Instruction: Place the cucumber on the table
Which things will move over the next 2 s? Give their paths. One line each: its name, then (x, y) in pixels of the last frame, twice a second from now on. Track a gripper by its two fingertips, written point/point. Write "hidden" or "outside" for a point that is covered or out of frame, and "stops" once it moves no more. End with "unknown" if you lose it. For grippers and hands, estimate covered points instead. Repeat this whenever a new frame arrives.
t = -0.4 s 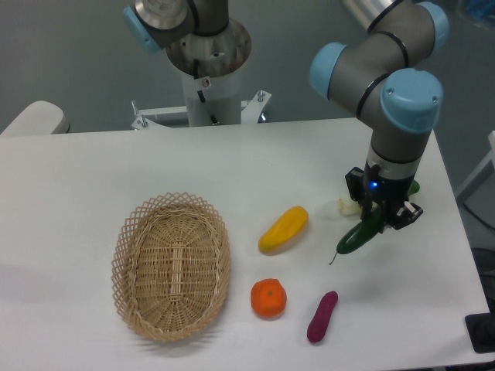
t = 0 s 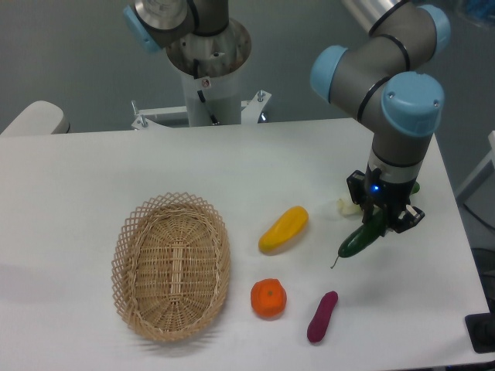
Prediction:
green cucumber: (362, 236) (375, 257) (388, 274) (387, 266) (379, 265)
gripper: (382, 230)/(368, 221) (397, 251)/(383, 242) (410, 269)/(396, 260) (408, 264)/(398, 253) (408, 271)/(382, 241)

